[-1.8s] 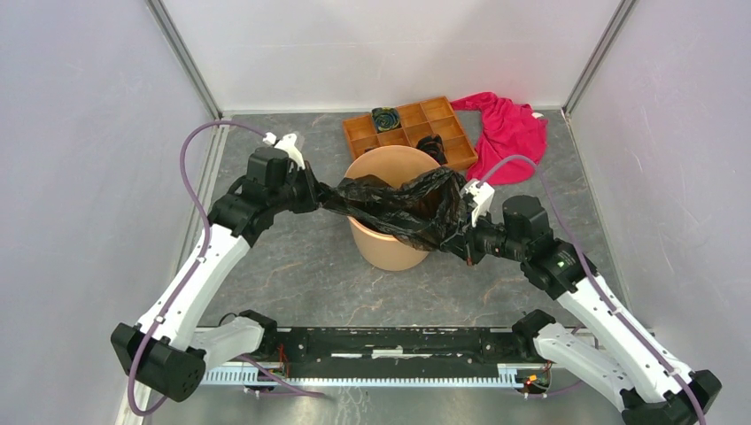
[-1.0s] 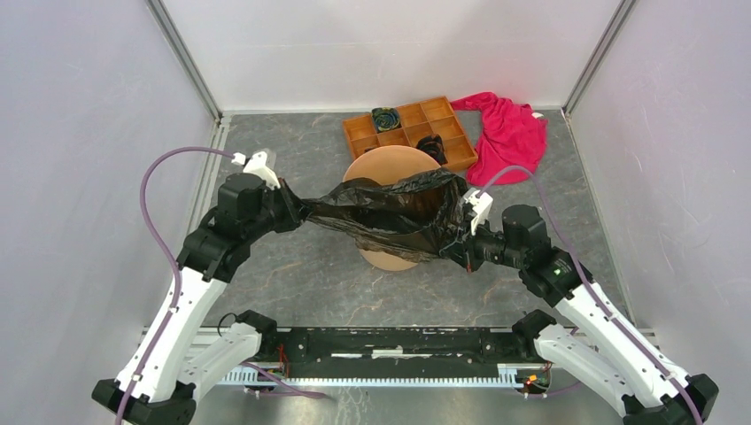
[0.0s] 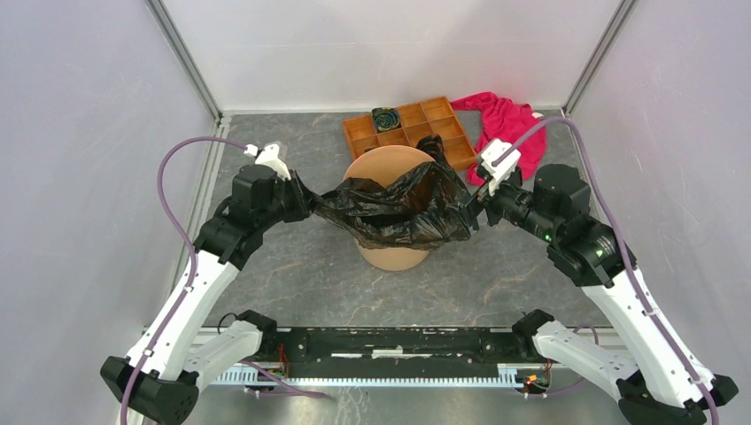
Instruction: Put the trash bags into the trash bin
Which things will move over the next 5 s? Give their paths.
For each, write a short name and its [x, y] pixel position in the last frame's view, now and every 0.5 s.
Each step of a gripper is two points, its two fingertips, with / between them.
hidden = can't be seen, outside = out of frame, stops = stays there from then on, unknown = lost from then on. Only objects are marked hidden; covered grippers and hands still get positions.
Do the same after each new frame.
black trash bag: [401, 208] [403, 212] [404, 214] [403, 215] [400, 203] [401, 197] stops
robot's left gripper: [315, 199]/[318, 198] [319, 204]/[320, 204] [321, 205]/[322, 205] [323, 207]/[323, 206] [326, 208]/[327, 208] [334, 202]/[334, 202] [345, 227]/[345, 227] [329, 225]/[336, 223] [330, 214]/[348, 207] [336, 212]/[347, 207] [336, 229]/[351, 223]
robot's right gripper: [448, 203]/[476, 173] [447, 203]/[473, 170] [388, 206]/[389, 175] [389, 185]/[389, 185] [405, 135]/[405, 135] [410, 123]/[410, 123] [418, 136]/[418, 136] [439, 148]/[463, 131] [437, 174]/[456, 158] [456, 175]/[456, 175] [455, 183]/[463, 180]

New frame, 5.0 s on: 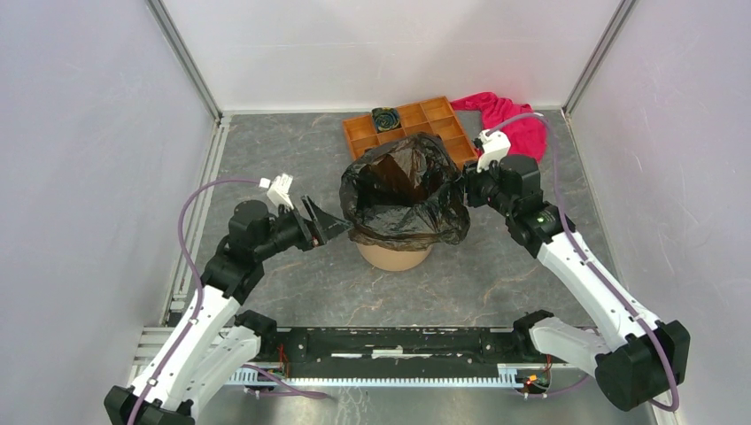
black trash bag: [405, 195] [404, 196] [403, 197] [401, 199] [400, 202] [399, 203] [398, 204] [398, 204] [399, 204] [400, 208] [418, 233]
tan round trash bin: [393, 208] [393, 208] [393, 208] [393, 208] [393, 208] [393, 208] [393, 208] [393, 208] [393, 208] [396, 212] [416, 240]
robot's left gripper: [336, 229]/[352, 224] [357, 233]/[362, 231] [363, 238]/[363, 238] [362, 244]/[362, 244] [358, 241]/[358, 241] [358, 239]/[358, 239] [359, 242]/[359, 242] [339, 240]/[357, 236] [315, 178]/[345, 174] [346, 177]/[374, 173] [374, 217]/[398, 215]
robot's right gripper: [455, 183]/[463, 180] [453, 181]/[464, 177] [464, 178]/[464, 178] [450, 192]/[450, 192] [463, 205]/[480, 199] [442, 240]/[461, 224] [442, 244]/[450, 240] [464, 182]/[498, 170] [454, 190]/[483, 180] [449, 189]/[477, 181] [436, 178]/[463, 172]

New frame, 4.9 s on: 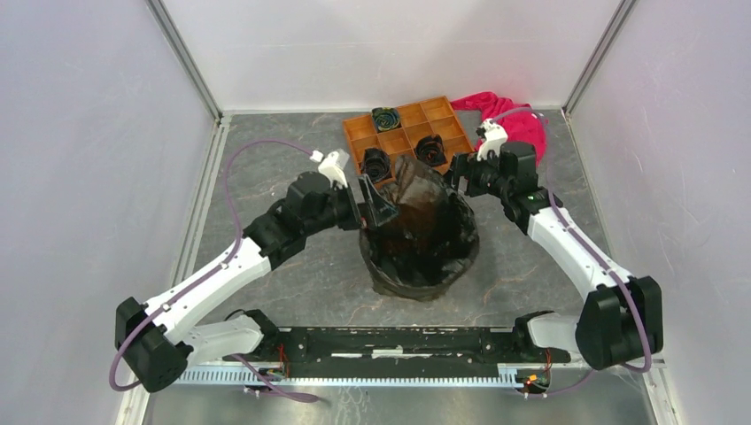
black trash bag: [418, 231] [421, 245] [421, 245] [427, 248] [429, 240] [417, 227] [414, 222] [414, 223] [415, 227] [412, 231] [406, 233]
tan round trash bin: [415, 238] [420, 253] [420, 254] [425, 258] [425, 250] [415, 233] [414, 226] [414, 226] [415, 229] [412, 229] [406, 230]
robot's left gripper: [371, 212]/[396, 209] [334, 190]/[364, 188] [383, 181]/[399, 177] [400, 187]/[403, 186] [377, 191]/[377, 191] [360, 201]/[360, 201] [321, 196]/[334, 187] [351, 190]/[353, 187] [366, 223]/[366, 223] [356, 227]/[357, 226] [307, 204]/[333, 193]
robot's right gripper: [438, 181]/[464, 175] [457, 178]/[489, 170] [467, 206]/[498, 192] [467, 229]/[476, 224] [466, 209]/[466, 209] [451, 183]/[452, 182] [454, 182]/[455, 182] [454, 182]/[455, 182] [451, 182]/[451, 182] [445, 181]/[446, 181] [438, 183]/[439, 182]

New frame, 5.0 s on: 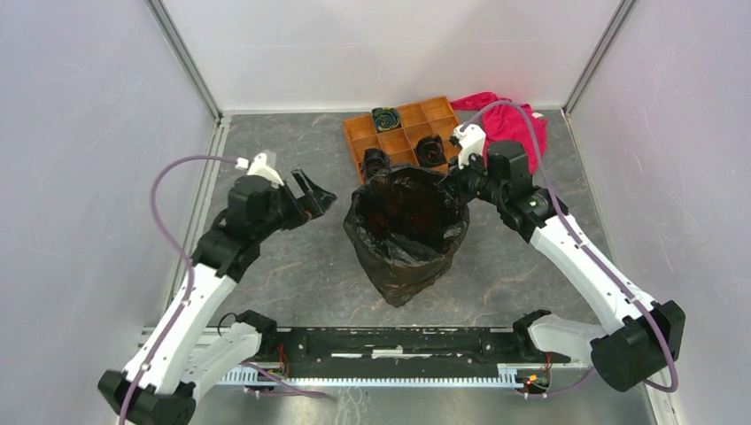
black trash bag: [406, 232] [399, 236] [397, 234] [391, 236] [388, 233] [381, 231] [372, 232] [319, 176] [292, 136] [296, 119] [296, 116]
tan round trash bin: [406, 230] [399, 233] [397, 232] [391, 234] [389, 230] [383, 227] [375, 230] [322, 175] [296, 136] [300, 122] [300, 120]
robot's left gripper: [309, 208]/[334, 197] [347, 211]/[371, 212] [344, 212]/[350, 212] [336, 215]/[352, 215] [334, 215]/[350, 215] [330, 217]/[346, 217] [323, 213]/[324, 213] [242, 175]/[243, 175] [247, 131]/[247, 131] [238, 133]/[261, 112] [228, 112]/[260, 109]
robot's right gripper: [440, 182]/[441, 182] [429, 184]/[430, 184] [424, 183]/[446, 167] [387, 195]/[396, 183] [396, 241]/[396, 241] [386, 239]/[391, 234] [382, 195]/[406, 172] [427, 191]/[461, 168] [455, 189]/[494, 169] [470, 188]/[512, 170] [481, 179]/[526, 164]

